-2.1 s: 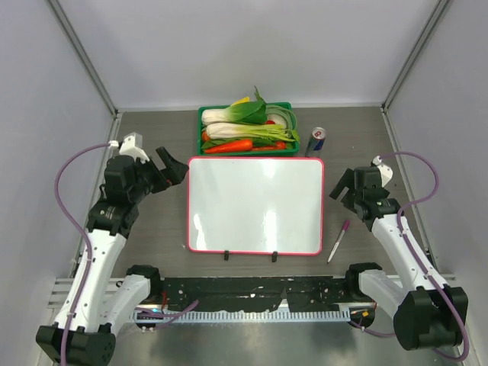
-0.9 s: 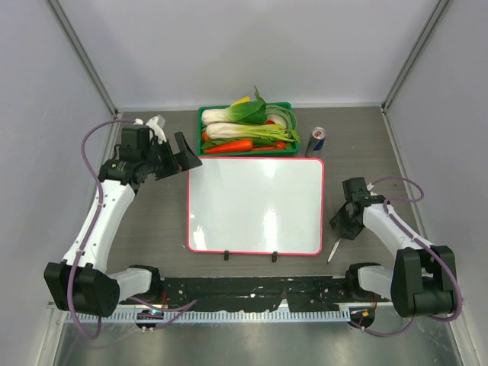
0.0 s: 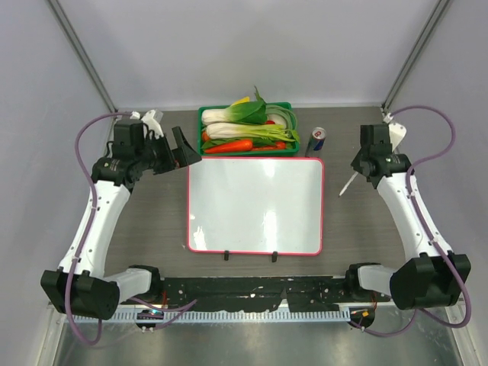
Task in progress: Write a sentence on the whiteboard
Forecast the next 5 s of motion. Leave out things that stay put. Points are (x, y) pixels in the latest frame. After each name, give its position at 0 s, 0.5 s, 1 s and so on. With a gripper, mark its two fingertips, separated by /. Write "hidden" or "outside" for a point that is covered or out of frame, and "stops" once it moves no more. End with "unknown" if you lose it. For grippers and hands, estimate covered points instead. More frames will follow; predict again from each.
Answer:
white marker with magenta cap: (354, 177) (310, 157) (258, 150) (254, 143) (254, 144) (254, 149) (256, 153) (268, 152) (271, 152) (273, 153) (274, 154)
robot's left gripper: (178, 164)/(201, 157) (215, 160)/(229, 157) (248, 164)/(258, 162) (259, 165)/(259, 165) (256, 166)/(257, 166) (254, 172)/(255, 172) (251, 175)/(255, 176) (254, 171)/(256, 172) (257, 169)/(257, 169) (258, 173)/(258, 173) (259, 174)/(259, 175)
robot's right gripper: (362, 166)/(363, 167) (302, 140)/(303, 140) (260, 140)/(260, 140) (257, 133)/(257, 134) (259, 132)/(275, 136) (248, 152)/(251, 153) (250, 157)/(251, 158) (263, 152)/(263, 153) (261, 154)/(268, 156) (266, 156)/(266, 156) (261, 165)/(260, 165)

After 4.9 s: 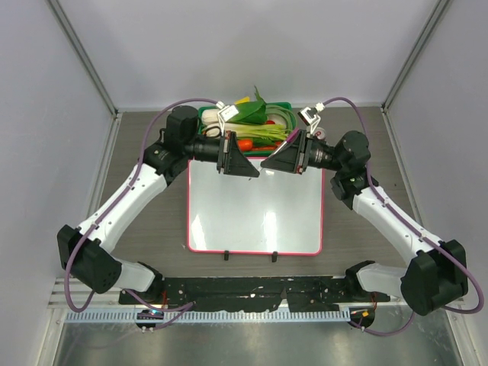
white marker with magenta cap: (274, 154) (274, 156) (274, 157) (284, 172) (295, 188) (293, 188) (291, 186) (288, 183) (285, 180) stops
pink-framed whiteboard: (255, 205) (255, 205) (255, 205) (255, 205) (255, 205) (255, 205) (255, 205) (255, 205) (257, 204) (257, 198) (255, 188)
robot's left gripper: (259, 174)/(259, 174) (260, 176)/(260, 176) (257, 177)/(259, 178) (221, 185)/(238, 185) (198, 183)/(220, 179) (181, 184)/(203, 178) (176, 200)/(190, 186) (189, 201)/(198, 189) (199, 202)/(205, 195) (202, 209)/(209, 204) (202, 211)/(212, 205)
robot's right gripper: (261, 164)/(261, 164) (260, 164)/(260, 164) (260, 165)/(260, 165) (280, 186)/(281, 186) (285, 189)/(287, 189) (283, 189)/(285, 189) (280, 187)/(282, 187) (277, 185)/(279, 185) (275, 183)/(277, 183) stops

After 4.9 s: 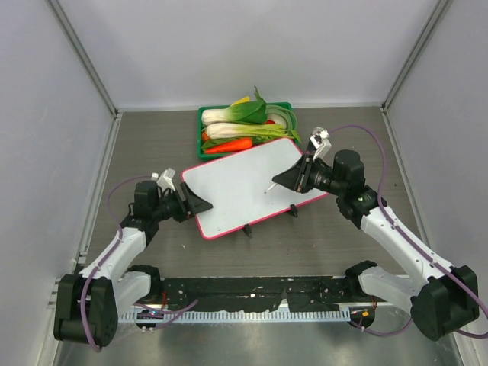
white marker with magenta cap: (285, 178) (285, 185) (284, 194) (286, 206) (286, 201) (285, 195) (284, 178) (272, 177) (260, 175) (249, 170) (243, 165)
pink-framed whiteboard: (255, 188) (254, 188) (255, 188) (257, 190) (259, 195) (261, 201) stops
robot's left gripper: (202, 210)/(212, 205) (203, 211)/(212, 206) (203, 212)/(212, 207) (203, 212)/(212, 208) (198, 217)/(212, 210) (192, 207)/(208, 201) (186, 197)/(202, 190) (192, 191)/(202, 187) (195, 197)/(204, 196) (201, 195)/(205, 194) (203, 194)/(204, 194)
robot's right gripper: (274, 179)/(275, 179) (275, 181)/(276, 181) (274, 196)/(276, 196) (277, 204)/(278, 205) (279, 219)/(280, 220) (277, 196)/(278, 196) (274, 177)/(275, 178) (271, 166)/(273, 165) (245, 183)/(247, 182) (236, 172)/(238, 171) (229, 170)/(232, 169)

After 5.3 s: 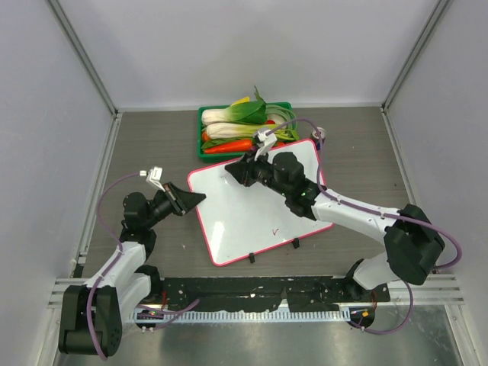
white marker with magenta cap: (242, 162) (240, 163) (237, 169) (237, 173) (240, 172) (241, 172) (244, 174) (247, 171) (245, 170) (245, 171) (248, 174)
robot's right gripper: (227, 167)/(229, 166) (225, 165)/(228, 164) (222, 172)/(224, 170) (225, 179)/(227, 178) (227, 173)/(230, 172) (229, 176)/(232, 175) (229, 179)/(232, 178) (234, 175)/(236, 174) (232, 173)/(235, 172) (231, 175)/(234, 174) (235, 178)/(237, 177)

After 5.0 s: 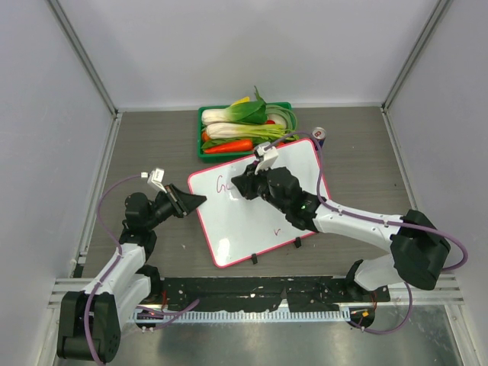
white marker with magenta cap: (248, 175) (248, 170) (246, 171) (253, 167) (253, 169) (253, 171) (253, 171) (253, 168) (254, 167) (258, 165) (258, 165)
robot's right gripper: (234, 178)/(237, 177) (235, 172)/(237, 171) (233, 176)/(235, 175) (241, 170)/(243, 169) (239, 172)/(242, 171) (239, 175)/(242, 174) (241, 175)/(244, 174) (241, 171)/(244, 170) (240, 172)/(243, 171) (247, 167)/(250, 167) (246, 169)/(248, 168)

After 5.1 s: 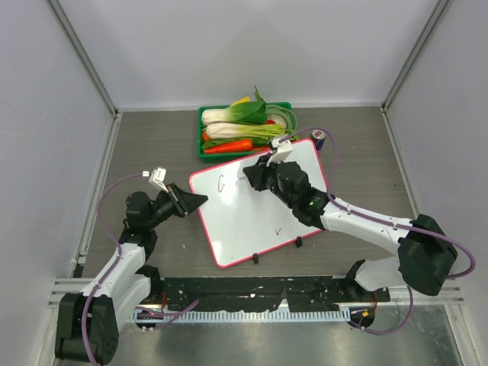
white marker with magenta cap: (258, 165) (256, 170) (259, 170) (260, 165) (260, 158) (259, 157) (260, 161) (262, 166) (264, 166) (267, 163) (277, 153)
robot's right gripper: (245, 169)/(248, 169) (244, 174)/(247, 174) (246, 175)/(249, 175) (249, 171)/(252, 170) (247, 159)/(250, 158) (246, 159)/(249, 158) (248, 166)/(251, 165) (249, 171)/(252, 171) (250, 172)/(253, 171) (254, 168)/(257, 167) (265, 157)/(267, 157)

